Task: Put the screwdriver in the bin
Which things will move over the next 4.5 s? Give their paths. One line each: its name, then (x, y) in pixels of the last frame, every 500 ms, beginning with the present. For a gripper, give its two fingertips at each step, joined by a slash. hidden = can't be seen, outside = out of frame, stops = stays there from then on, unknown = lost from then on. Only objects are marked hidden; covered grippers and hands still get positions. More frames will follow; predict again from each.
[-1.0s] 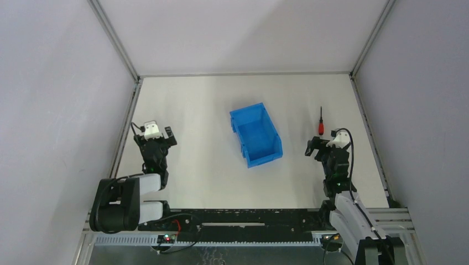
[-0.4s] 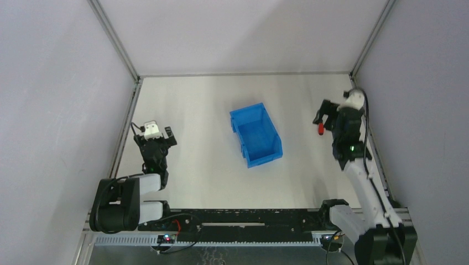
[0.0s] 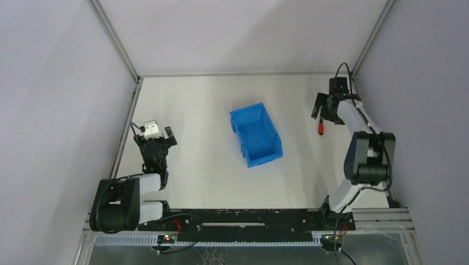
red-handled screwdriver: (321, 123) (321, 123) (322, 121) (327, 107) (292, 109) (260, 127) (252, 139) (247, 143) stops
right gripper: (313, 118)/(338, 124) (314, 126)/(326, 128) (318, 126)/(323, 127) (323, 112)/(329, 114) (290, 116)/(296, 116) (261, 133)/(267, 131) (252, 139)/(259, 139) (270, 122)/(289, 130) (306, 113)/(332, 119) (317, 111)/(342, 119)

